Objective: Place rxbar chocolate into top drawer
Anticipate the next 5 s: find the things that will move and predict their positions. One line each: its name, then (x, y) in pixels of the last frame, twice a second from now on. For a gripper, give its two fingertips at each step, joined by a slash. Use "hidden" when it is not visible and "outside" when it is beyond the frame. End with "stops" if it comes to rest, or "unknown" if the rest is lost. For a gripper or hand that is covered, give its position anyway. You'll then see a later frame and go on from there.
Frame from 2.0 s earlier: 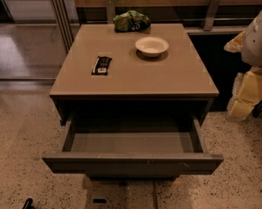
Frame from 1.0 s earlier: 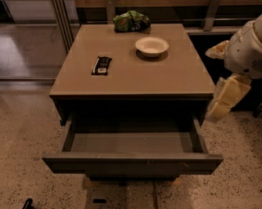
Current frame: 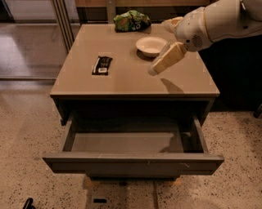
robot gripper: (151, 73)/(162, 24) (146, 72)/(158, 24) (138, 73)/(153, 28) (127, 71)/(142, 31) (116, 70)/(132, 35) (111, 72)/(128, 39) (101, 73)/(120, 42) (100, 73)/(118, 43) (95, 73)/(113, 44) (91, 72)/(109, 45) (90, 74)/(107, 47)

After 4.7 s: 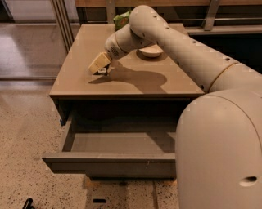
black rxbar chocolate bar: (102, 66) (102, 66) (102, 66) (102, 66) (100, 69) (99, 70) (99, 70) (98, 69) (97, 69) (106, 66) (112, 68)
robot gripper: (89, 72)/(107, 45) (90, 75)/(107, 48) (90, 78)/(107, 51) (90, 79)/(106, 54) (90, 77)/(98, 61) (90, 76)/(95, 65) (90, 75)/(94, 66) (90, 75)/(94, 66) (89, 74)/(93, 65) (99, 72)/(101, 58) (105, 75)/(108, 60)

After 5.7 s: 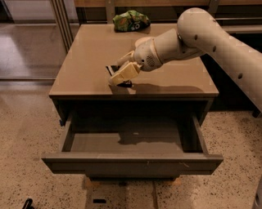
black rxbar chocolate bar: (119, 76) (119, 82) (121, 90) (127, 102) (132, 113) (137, 120) (142, 122) (145, 122) (147, 122) (147, 122) (148, 129)
robot gripper: (111, 82)/(115, 67) (110, 88)/(117, 71) (109, 97)/(120, 79) (113, 107)/(125, 91) (117, 116)/(133, 102) (123, 120)/(139, 109) (129, 121)/(144, 113) (135, 122)/(147, 117) (137, 122)/(148, 118) (138, 122)/(148, 118) (136, 123)/(153, 117)

